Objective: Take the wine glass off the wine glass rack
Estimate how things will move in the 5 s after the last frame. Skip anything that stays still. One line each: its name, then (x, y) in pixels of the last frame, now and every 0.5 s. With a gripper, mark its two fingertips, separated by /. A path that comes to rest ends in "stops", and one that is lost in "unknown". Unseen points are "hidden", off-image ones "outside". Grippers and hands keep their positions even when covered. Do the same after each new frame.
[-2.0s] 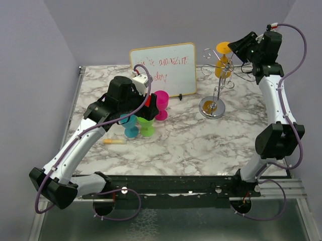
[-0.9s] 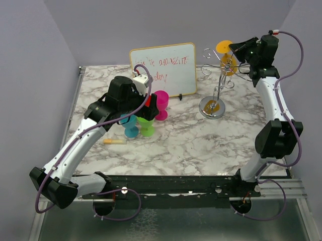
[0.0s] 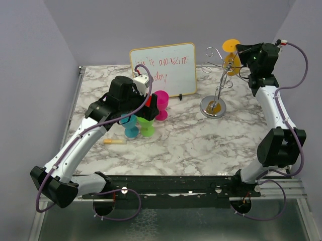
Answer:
orange plastic wine glass: (232, 59) (237, 58) (243, 57) (247, 62) (252, 67) (256, 69) (260, 71) (264, 73) (266, 75) (270, 79) (271, 84)
chrome wire glass rack: (222, 81) (224, 81) (226, 80) (229, 80) (231, 80) (232, 81) (234, 82) (235, 82) (236, 82) stops
robot's right gripper: (238, 46)/(238, 46) (242, 44)/(242, 44) (249, 44)/(249, 44) (253, 46)/(253, 47) (261, 53)/(261, 53) (264, 57)/(264, 57) (267, 58)/(267, 58) (272, 60)/(272, 60) (272, 62)/(272, 62) (278, 64)/(278, 65) (279, 70)/(279, 71)

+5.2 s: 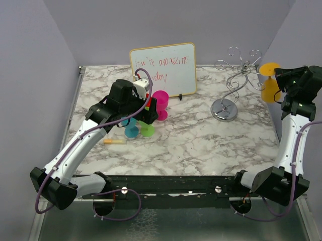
orange plastic wine glass: (270, 84) (260, 81) (269, 73) (282, 72) (286, 82) (252, 99) (228, 101) (200, 109) (181, 115) (180, 112) (180, 108)
robot's left gripper: (144, 109)/(158, 116) (144, 109)/(158, 116) (144, 109)/(158, 116) (145, 109)/(159, 117) (145, 109)/(159, 117) (145, 107)/(159, 115) (149, 105)/(163, 112) (165, 103)/(174, 110) (171, 113)/(175, 119) (176, 119)/(177, 122) (178, 120)/(178, 120)
robot's right gripper: (277, 70)/(277, 70) (268, 68)/(268, 68) (276, 60)/(276, 60) (290, 58)/(290, 58) (292, 67)/(292, 68) (257, 88)/(257, 88) (234, 88)/(234, 88) (202, 105)/(202, 105) (184, 110)/(184, 110) (183, 109)/(183, 109) (184, 114)/(185, 113)

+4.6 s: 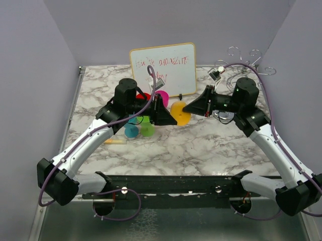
orange plastic wine glass: (180, 111) (180, 108) (179, 107) (181, 105) (179, 113) (178, 122) (177, 125) (176, 127) (175, 128) (175, 127) (173, 121)
robot's left gripper: (176, 120)/(177, 122) (178, 120)/(178, 120) (177, 118)/(179, 121) (159, 96)/(171, 107) (156, 89)/(167, 99) (168, 104)/(171, 113) (171, 114)/(169, 119) (170, 121)/(170, 121) (169, 125)/(169, 125) (170, 125)/(170, 125) (173, 118)/(173, 118)
robot's right gripper: (183, 109)/(183, 109) (185, 116)/(185, 114) (185, 117)/(185, 117) (193, 124)/(193, 123) (192, 135)/(192, 135) (193, 144)/(193, 144) (193, 146)/(193, 146) (193, 146)/(193, 145) (193, 145)/(192, 143) (194, 148)/(192, 137) (195, 151)/(192, 134)

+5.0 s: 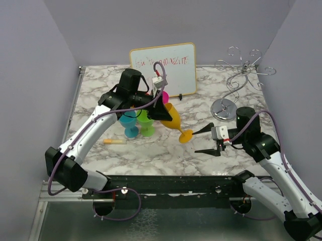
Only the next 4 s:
orange plastic wine glass: (173, 120) (168, 124) (166, 120) stops
robot's left gripper: (173, 119)/(173, 119) (173, 124)/(173, 124) (172, 125)/(172, 125) (173, 123)/(174, 124) (172, 121)/(175, 124) (166, 110)/(180, 122) (137, 86)/(155, 92) (105, 82)/(126, 82) (94, 82)/(115, 80)
robot's right gripper: (195, 151)/(192, 135) (195, 136)/(199, 117) (206, 112)/(221, 100) (209, 102)/(222, 100) (211, 101)/(224, 100) (204, 101)/(216, 99) (187, 77)/(200, 71) (195, 60)/(215, 54) (230, 51)/(250, 52)

